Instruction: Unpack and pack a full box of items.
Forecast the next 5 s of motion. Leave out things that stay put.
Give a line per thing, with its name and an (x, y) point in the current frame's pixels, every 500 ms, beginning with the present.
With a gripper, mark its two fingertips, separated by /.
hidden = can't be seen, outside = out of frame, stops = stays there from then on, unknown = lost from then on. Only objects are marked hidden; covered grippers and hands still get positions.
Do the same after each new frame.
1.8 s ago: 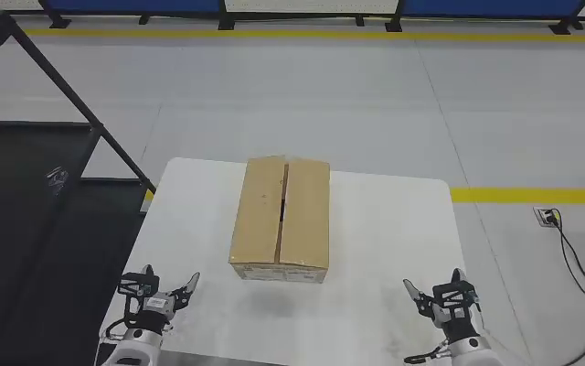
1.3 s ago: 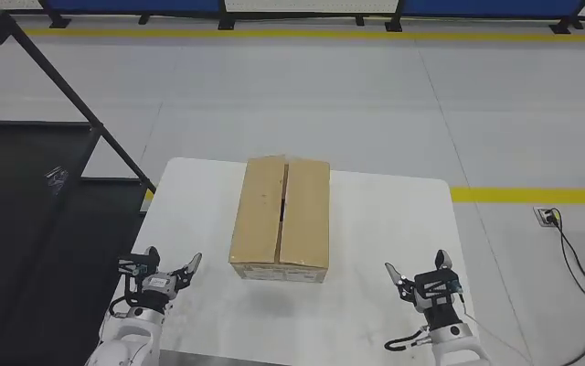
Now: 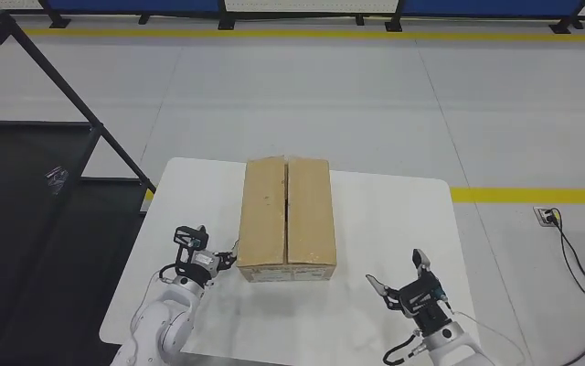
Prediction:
brown cardboard box: (287, 221) (289, 222) (291, 222) (292, 222) (295, 222) (303, 220) (308, 219) (308, 218) stops
robot's left gripper: (199, 227)/(245, 243) (199, 228)/(246, 244) (204, 229)/(250, 246) (203, 233)/(249, 251) (216, 233)/(261, 255) (235, 230)/(278, 257) (250, 229)/(292, 260) (184, 232)/(231, 245) (171, 236)/(219, 245) stops
robot's right gripper: (364, 279)/(418, 249) (364, 280)/(418, 251) (366, 276)/(423, 245) (369, 274)/(428, 244) (369, 274)/(428, 244) (369, 274)/(428, 244) (369, 274)/(428, 244) (328, 291)/(380, 255) (286, 291)/(330, 260) (286, 277)/(328, 252) (299, 269)/(345, 246)

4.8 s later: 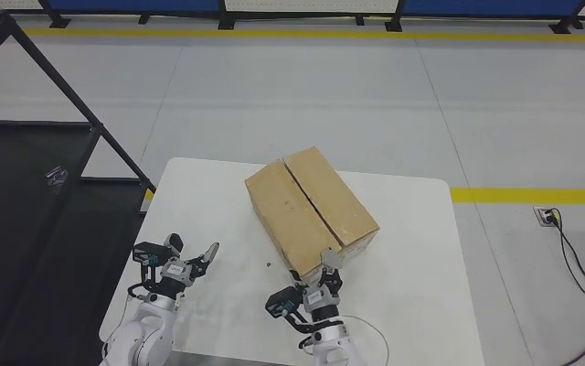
brown cardboard box: (310, 217) (315, 213) (320, 211) (322, 210) (323, 210) (323, 210) (323, 210) (323, 210) (323, 210) (323, 212) (323, 219)
robot's right gripper: (290, 272)/(333, 248) (312, 266)/(360, 241) (331, 262)/(379, 234) (349, 255)/(400, 227) (346, 255)/(400, 225) (353, 240)/(391, 217) (356, 232)/(387, 215) (367, 219)/(383, 220) (358, 225)/(366, 224) (349, 227)/(349, 227) (348, 237)/(348, 237)

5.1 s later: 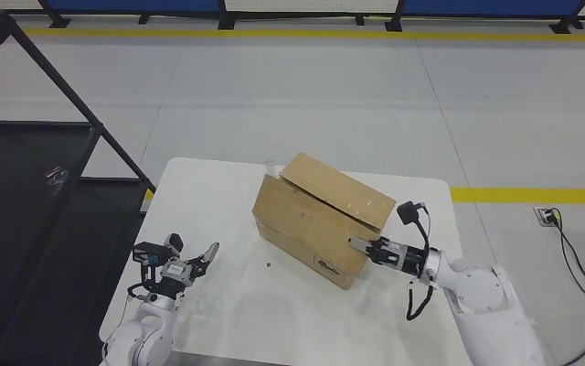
clear tape strip: (271, 170) (270, 174) (270, 174) (269, 174) (266, 175) (265, 176) (265, 176) (265, 176) (264, 176) (261, 179) (259, 182)
robot's right gripper: (348, 239)/(348, 239) (358, 267)/(372, 243) (346, 287)/(384, 261) (350, 267)/(387, 249) (363, 249)/(399, 239) (382, 211)/(395, 215) (384, 208)/(382, 211) (369, 222)/(371, 221) (359, 224)/(359, 224) (356, 239)/(356, 239) (351, 249)/(351, 249)

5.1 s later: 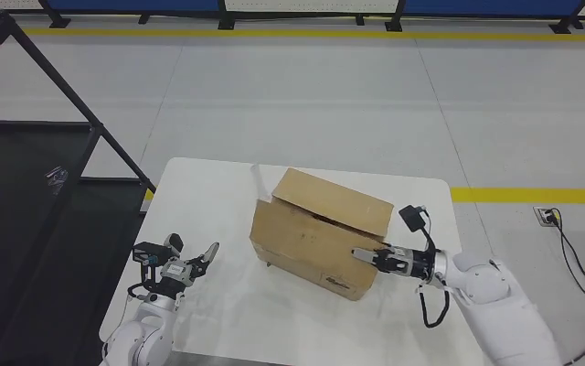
clear tape strip: (259, 182) (258, 182) (257, 183) (255, 184) (253, 185) (250, 188) (248, 190) (248, 190) (248, 190) (247, 190) (241, 191)
robot's left gripper: (171, 236)/(219, 245) (174, 228)/(223, 239) (175, 222)/(224, 231) (188, 219)/(235, 230) (203, 219)/(248, 235) (214, 220)/(258, 239) (221, 223)/(265, 245) (183, 232)/(230, 243) (189, 219)/(235, 233) (213, 188)/(256, 207) (209, 177)/(254, 193)
robot's right gripper: (351, 250)/(351, 249) (389, 271)/(384, 241) (387, 301)/(396, 262) (359, 313)/(385, 270) (355, 292)/(388, 258) (368, 275)/(405, 251) (385, 279)/(410, 248) (388, 288)/(403, 253) (386, 285)/(401, 247) (394, 290)/(412, 253) (392, 291)/(411, 253)

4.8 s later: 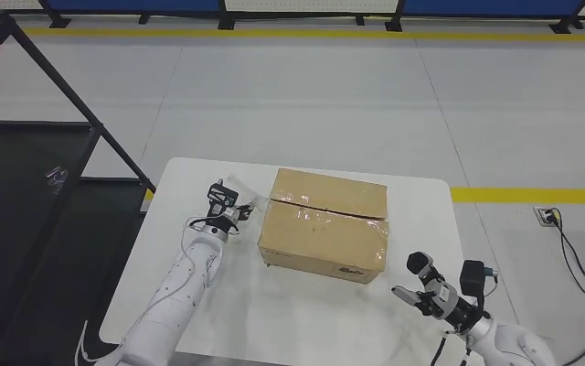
clear tape strip: (246, 190) (232, 191) (229, 203) (224, 208) (222, 216) (223, 220) (225, 223) (227, 225) (230, 226) (233, 226) (229, 206)
robot's left gripper: (216, 179)/(260, 198) (198, 182)/(244, 195) (178, 196)/(226, 204) (155, 208)/(205, 209) (149, 223)/(199, 222) (146, 230)/(196, 229) (144, 234)/(194, 236) (135, 233)/(187, 233) (196, 215)/(235, 240) (201, 205)/(239, 229) (171, 194)/(217, 206)
robot's right gripper: (393, 292)/(413, 254) (388, 290)/(405, 251) (382, 289)/(398, 249) (379, 288)/(395, 248) (375, 288)/(392, 247) (373, 287)/(389, 247) (374, 289)/(390, 248) (373, 290)/(389, 249) (375, 293)/(392, 252) stops

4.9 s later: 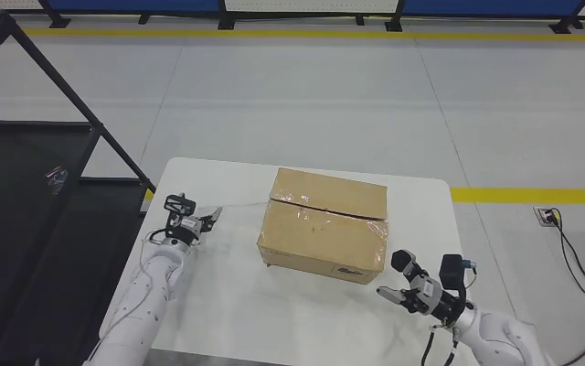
brown cardboard box: (324, 226) (324, 226) (324, 226) (324, 226) (324, 226) (324, 226) (323, 228) (321, 234) (320, 238) stops
robot's left gripper: (178, 194)/(223, 209) (169, 200)/(214, 210) (177, 209)/(220, 222) (172, 209)/(216, 223) (158, 216)/(205, 240) (148, 216)/(194, 237) (151, 210)/(198, 230) (178, 213)/(226, 234) (212, 216)/(255, 242) (223, 216)/(264, 247) (210, 211)/(254, 239)
robot's right gripper: (378, 293)/(395, 252) (374, 288)/(391, 248) (373, 285)/(390, 246) (384, 280)/(398, 239) (391, 249)/(394, 221) (392, 240)/(388, 223) (393, 261)/(380, 230) (386, 302)/(368, 256) (378, 334)/(365, 285) (377, 329)/(367, 285) (375, 322)/(368, 282)

